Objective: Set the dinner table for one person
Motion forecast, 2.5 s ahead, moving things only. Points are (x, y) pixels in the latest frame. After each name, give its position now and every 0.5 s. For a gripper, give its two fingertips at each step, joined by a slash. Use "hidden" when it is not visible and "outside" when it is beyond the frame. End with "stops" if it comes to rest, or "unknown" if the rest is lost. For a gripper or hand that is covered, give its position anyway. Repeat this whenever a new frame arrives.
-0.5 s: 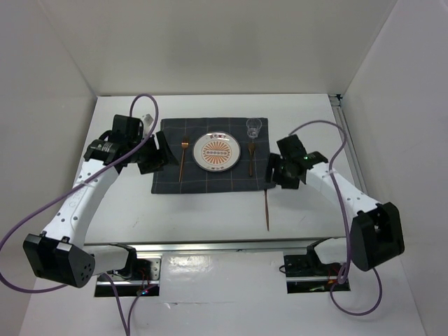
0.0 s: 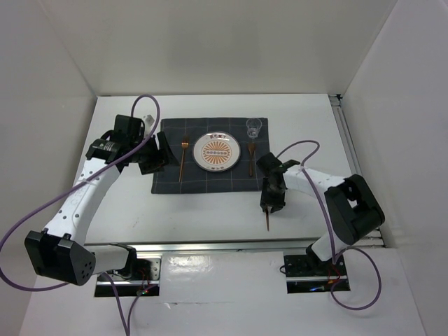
copper spoon: (267, 206) (271, 207) (272, 181) (264, 165) (260, 162) (260, 162)
robot's right gripper: (264, 209)/(271, 211) (270, 209)/(272, 210) (280, 187)/(282, 188) (259, 163)/(261, 163) (259, 166)/(261, 167) (261, 144)/(281, 149)

